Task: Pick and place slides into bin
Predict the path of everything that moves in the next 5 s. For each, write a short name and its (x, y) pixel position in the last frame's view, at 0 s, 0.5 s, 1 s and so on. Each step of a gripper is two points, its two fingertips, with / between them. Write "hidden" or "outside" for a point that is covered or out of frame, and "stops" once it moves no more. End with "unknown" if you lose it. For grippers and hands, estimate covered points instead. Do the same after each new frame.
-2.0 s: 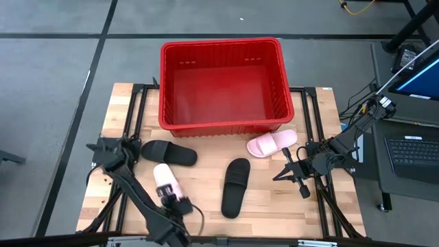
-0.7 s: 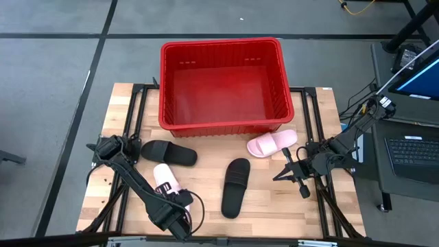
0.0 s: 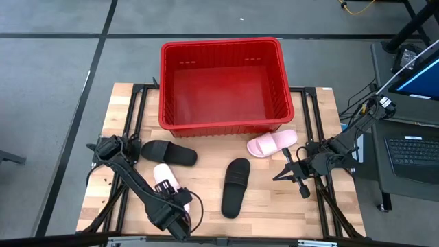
robot's left gripper: (175, 195)/(180, 206) (169, 186)/(176, 195) (171, 195)/(176, 205) (174, 198)/(179, 209) (182, 211)/(187, 222) (181, 212)/(185, 223) (186, 218)/(190, 229) (185, 222)/(190, 233) (190, 218)/(193, 229) (184, 204)/(187, 215) (180, 208)/(184, 219)

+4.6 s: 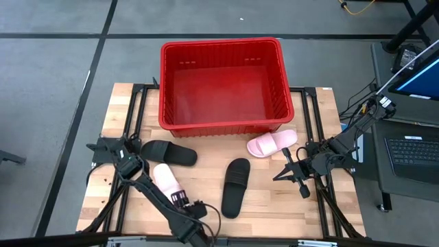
pink slide: (171, 190) (171, 189) (170, 189) (169, 189) (171, 192) (181, 195) (204, 188) (227, 163) (230, 135) (222, 99) (211, 78)
robot's left gripper: (184, 205)/(187, 216) (180, 207)/(183, 218) (179, 204)/(183, 215) (181, 208)/(182, 211) (180, 213)/(180, 214) (187, 220)/(187, 221) (204, 208)/(204, 209) (220, 186)/(221, 187) (226, 165)/(226, 166) (223, 122)/(223, 123) (216, 94)/(216, 95)
robot's right gripper: (273, 180)/(273, 180) (273, 180)/(273, 180) (273, 180)/(273, 180) (273, 180)/(273, 180) (273, 180)/(273, 180) (273, 180)/(273, 180) (274, 179)/(274, 179) (274, 179)/(274, 179) (270, 174)/(270, 174) (265, 149)/(265, 149) (271, 140)/(271, 140)

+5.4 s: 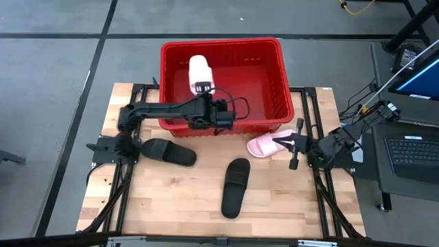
pink slide: (202, 82) (194, 78) (189, 82) (188, 87) (187, 91) stops
robot's left gripper: (206, 93)/(206, 94) (197, 92)/(197, 92) (192, 91)/(192, 92) (191, 91)/(191, 92) (188, 96)/(188, 97) (191, 102)/(191, 103) (190, 102)/(190, 103) (190, 101)/(191, 105) (188, 101)/(188, 106) (188, 102)/(188, 108) (193, 92)/(193, 97)

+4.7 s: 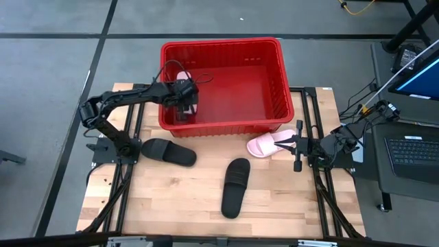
robot's left gripper: (188, 98)/(188, 104) (196, 85)/(196, 91) (211, 102)/(210, 107) (216, 149)/(216, 149) (219, 158)/(219, 159) (223, 149)/(223, 149) (225, 146)/(225, 146) (225, 147)/(225, 147) (225, 148)/(225, 148) (226, 150)/(226, 150) (225, 153)/(225, 153)
robot's right gripper: (274, 144)/(274, 143) (274, 144)/(274, 143) (273, 141)/(273, 141) (278, 150)/(278, 150) (285, 152)/(285, 152) (286, 147)/(286, 147) (282, 145)/(282, 145) (279, 144)/(282, 140) (273, 144)/(277, 140) (271, 145)/(275, 141) (268, 147)/(272, 144)

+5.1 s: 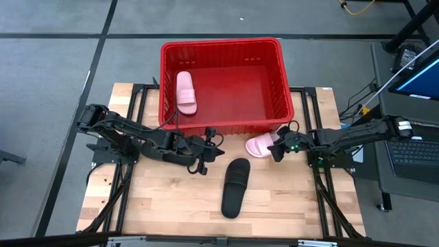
pink slide: (270, 143) (270, 143) (273, 142) (271, 147) (265, 148) (259, 147) (255, 142) (254, 139) stops
robot's left gripper: (225, 153)/(225, 153) (225, 153)/(225, 153) (225, 152)/(225, 152) (225, 155)/(225, 155) (232, 159)/(231, 159) (231, 161)/(230, 164) (231, 156)/(229, 162) (233, 147)/(230, 153) (234, 144)/(232, 148) (232, 150)/(231, 154) (233, 150)/(232, 155)
robot's right gripper: (268, 148)/(271, 144) (269, 147)/(269, 147) (270, 147)/(270, 146) (269, 152)/(269, 152) (264, 153)/(264, 153) (255, 155)/(255, 154) (251, 149)/(251, 149) (249, 146)/(249, 145) stops

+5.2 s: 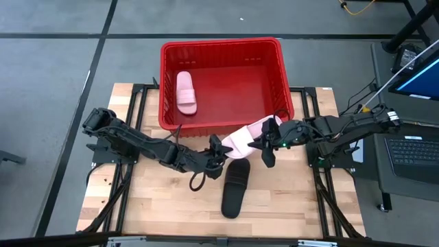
pink slide: (251, 138) (249, 128) (250, 130) (249, 130) (248, 128) (241, 115) (235, 102) (228, 89) (221, 77) (215, 68) (213, 74)
robot's left gripper: (234, 150)/(232, 155) (233, 146)/(232, 151) (229, 138)/(228, 142) (231, 143)/(230, 146) (227, 136)/(226, 137) (223, 132)/(223, 133) (219, 118)/(219, 119) (215, 100)/(215, 101) (211, 86)/(211, 86) (209, 82)/(209, 83) (208, 87)/(209, 88)
robot's right gripper: (248, 143)/(248, 143) (245, 137)/(245, 137) (246, 140)/(246, 140) (246, 141)/(246, 141) (245, 142)/(246, 139) (248, 140)/(248, 133) (257, 126)/(258, 121) (257, 118)/(257, 118) (259, 95)/(259, 95) (260, 91)/(260, 91) (261, 89)/(261, 89)

